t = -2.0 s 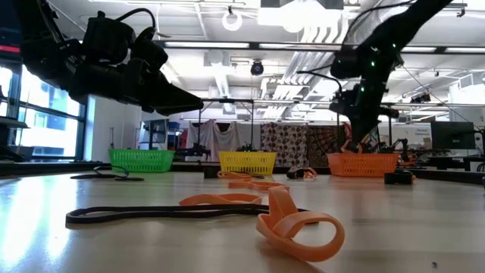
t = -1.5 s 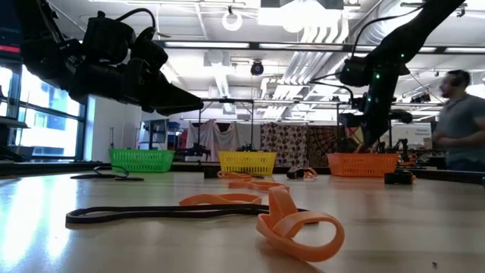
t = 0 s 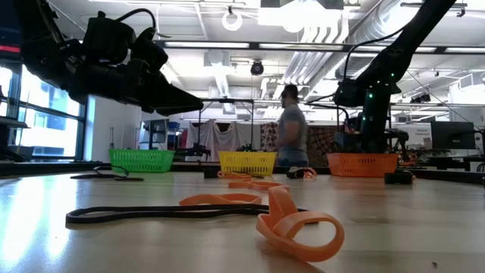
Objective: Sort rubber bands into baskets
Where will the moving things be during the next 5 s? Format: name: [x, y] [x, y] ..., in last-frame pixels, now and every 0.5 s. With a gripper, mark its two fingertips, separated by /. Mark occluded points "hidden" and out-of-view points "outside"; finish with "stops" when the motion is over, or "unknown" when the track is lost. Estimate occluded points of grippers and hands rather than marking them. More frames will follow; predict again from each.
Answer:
robot's right gripper: [365, 168]/[368, 167] [348, 154]/[356, 153] [330, 148]/[330, 148] [316, 141]/[316, 141] [301, 132]/[301, 132] [299, 140]/[299, 140] [306, 120]/[306, 120] [327, 123]/[327, 123] [348, 131]/[348, 131] [398, 146]/[397, 153] [448, 147]/[441, 159]

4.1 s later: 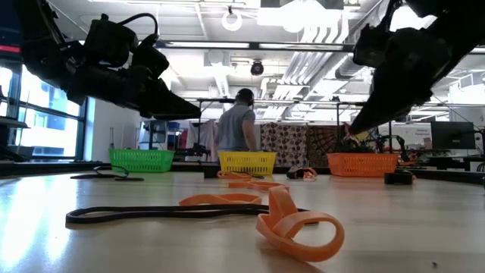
wide black rubber band: hidden hidden hidden hidden hidden hidden hidden hidden [446, 148] [352, 122] [274, 95]
robot's right gripper: [354, 132]/[354, 133] [407, 146]/[404, 155] [458, 143]/[450, 154] [483, 133]/[476, 139] outside outside outside outside [436, 144]/[436, 144] [304, 122]/[304, 122] [276, 93]/[276, 93]

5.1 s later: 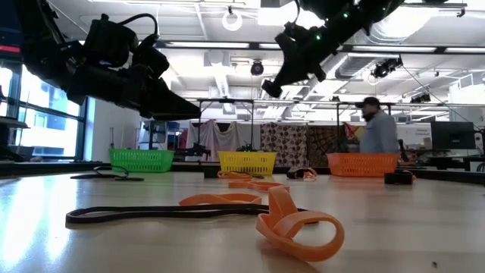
wide black rubber band: [271, 89] [257, 108] [252, 136] [261, 150] hidden hidden hidden hidden hidden hidden hidden
robot's right gripper: [274, 87]/[274, 87] [251, 96]/[251, 96] [255, 134]/[255, 134] [263, 148]/[263, 148] [263, 156]/[263, 156] [261, 155]/[266, 156] [258, 124]/[258, 124] [281, 114]/[281, 114] stops

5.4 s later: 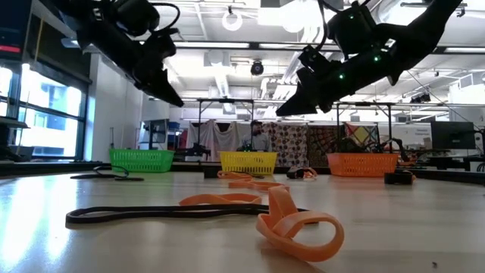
thin black rubber band: [107, 177] [107, 177] [107, 177] [107, 177] [107, 177] [107, 177] [113, 175] [135, 155] [149, 129] [154, 123] [153, 134]
robot's left gripper: [182, 105]/[182, 105] [158, 119]/[158, 119] [152, 124]/[152, 124] [149, 120]/[149, 120] [142, 163]/[136, 164] [135, 182]/[130, 184] [137, 176]/[137, 176] [166, 126]/[166, 126] [167, 100]/[167, 100] [164, 96]/[164, 96] [162, 107]/[162, 107]

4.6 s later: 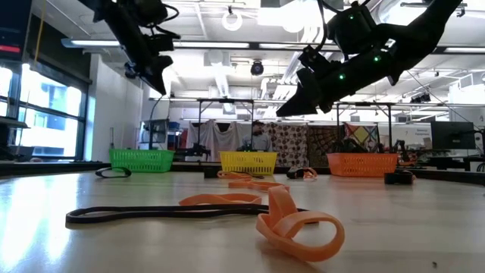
thin black rubber band: [154, 123] [152, 136] [145, 148] hidden hidden hidden hidden hidden hidden hidden hidden
robot's left gripper: [164, 94]/[164, 94] [159, 113]/[159, 113] [148, 135]/[148, 135] [144, 155]/[144, 155] [144, 157]/[144, 157] [144, 156]/[144, 156] [141, 155]/[144, 156] [150, 144]/[154, 146] [174, 129]/[177, 131] [206, 116]/[205, 116] [220, 147]/[218, 150]

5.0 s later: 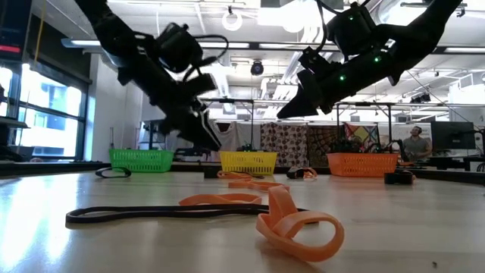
orange rubber band: [234, 175] [234, 172] [235, 170] [235, 167] [236, 153] [238, 139] [246, 129] [256, 121] [272, 128] [303, 129] [331, 138]
robot's left gripper: [220, 147]/[218, 150] [224, 166]/[222, 171] [221, 174]/[220, 177] [227, 160]/[227, 160] [239, 137]/[239, 137] [248, 125]/[248, 125] [254, 114]/[254, 114] [261, 99]/[261, 98] [261, 98]/[260, 95] [264, 93]/[263, 90] [270, 83]/[270, 81]
robot's right gripper: [278, 117]/[278, 117] [279, 118]/[279, 118] [279, 118]/[279, 118] [276, 115]/[276, 115] [269, 119]/[271, 118] [257, 121]/[259, 118] [255, 121]/[256, 119] [257, 121]/[257, 121] [261, 125]/[261, 125] [290, 118]/[290, 118] [340, 137]/[340, 137]

